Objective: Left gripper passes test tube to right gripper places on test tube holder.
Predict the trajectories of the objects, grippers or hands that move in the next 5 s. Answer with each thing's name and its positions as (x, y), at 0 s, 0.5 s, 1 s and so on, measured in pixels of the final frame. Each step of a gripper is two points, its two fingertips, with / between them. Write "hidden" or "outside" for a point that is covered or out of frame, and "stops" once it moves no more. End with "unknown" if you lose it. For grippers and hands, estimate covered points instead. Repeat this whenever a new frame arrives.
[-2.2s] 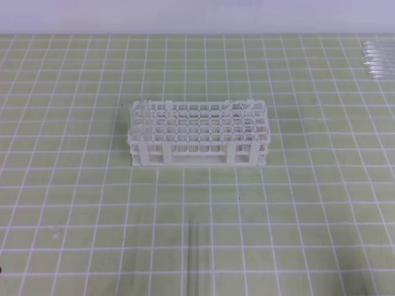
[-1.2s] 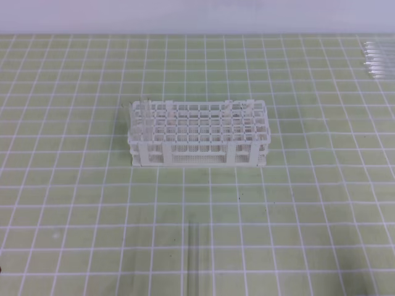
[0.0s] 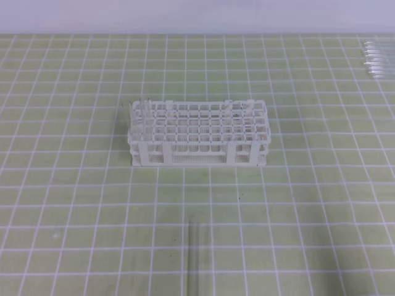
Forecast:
left gripper: outside (35, 211)/(40, 237) (85, 206)/(102, 230) (165, 231)/(198, 246) (193, 252)/(233, 262) (184, 253)/(232, 260) (178, 257)/(234, 265) (176, 266)/(237, 277) (178, 270)/(223, 278) (185, 274)/(203, 277) (182, 273)/(196, 276)

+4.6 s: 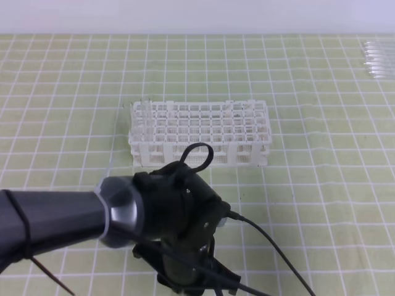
clear glass test tube: hidden hidden hidden (134, 171) (127, 160) (130, 161) (136, 165) (127, 158) (126, 154) (124, 154) (131, 160)
left gripper: (186, 274)/(200, 277) (181, 273)/(195, 276) (156, 237)/(171, 242) (130, 202)/(146, 208) (118, 176)/(135, 181) (122, 174)/(138, 181) (128, 178)/(144, 185) (122, 169)/(138, 176) (123, 164)/(139, 171) (123, 162)/(140, 171) (131, 168)/(146, 179)
right gripper: outside outside outside (352, 165)/(359, 158) (295, 127)/(302, 119) (234, 116)/(243, 108) (184, 123)/(225, 103) (140, 110)/(182, 87) (118, 109)/(161, 86) (116, 105)/(158, 83) (106, 110)/(149, 87)

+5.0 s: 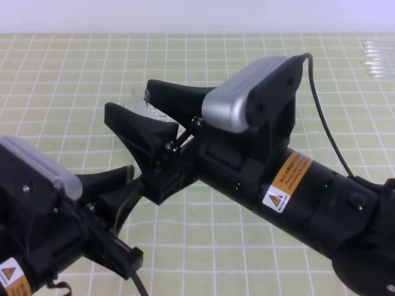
clear glass test tube: (131, 160) (131, 159) (130, 157) (128, 155) (127, 157) (127, 159) (163, 136) (215, 100) (209, 104) (206, 103) (200, 101)
left gripper: (131, 168)/(146, 179) (131, 166)/(146, 178) (130, 164)/(145, 175) (131, 163)/(146, 175) (133, 164)/(145, 176) (127, 161)/(146, 175) (86, 148)/(110, 164) (38, 137)/(56, 154) outside outside (61, 281)/(70, 290)
right gripper: (106, 110)/(149, 87) (97, 112)/(139, 89) (93, 107)/(136, 84) (109, 93)/(127, 83) (105, 95)/(123, 85) (105, 99)/(123, 88) (145, 82)/(161, 73) (196, 55)/(212, 47) (191, 61)/(206, 53) (186, 60)/(202, 52) (183, 57)/(198, 49)

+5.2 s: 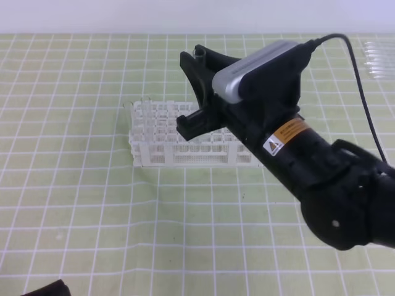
clear glass test tube: (197, 101) (167, 93) (164, 98) (161, 100) (158, 104) (158, 111) (159, 120) (159, 128) stops
right gripper: (181, 55)/(197, 48) (151, 49)/(165, 43) (152, 57)/(165, 52) (147, 60)/(160, 55) (143, 65)/(156, 60) (141, 70)/(156, 64) (140, 75)/(159, 67) (141, 76)/(163, 67) (170, 77)/(185, 68) (268, 120)/(275, 114) (344, 143)/(352, 137)

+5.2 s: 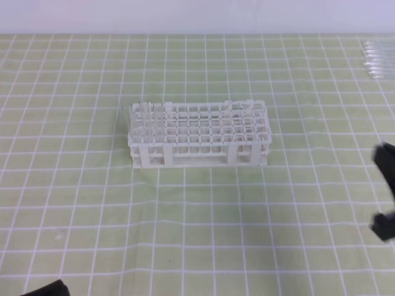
left gripper: (60, 281)/(68, 289) (60, 281)/(68, 289) (60, 281)/(68, 289) (60, 281)/(68, 289) (60, 281)/(68, 289) (60, 281)/(68, 289) (52, 277)/(59, 286) (32, 268)/(38, 276) (12, 258)/(17, 267) (0, 254)/(4, 262) (1, 255)/(6, 264)

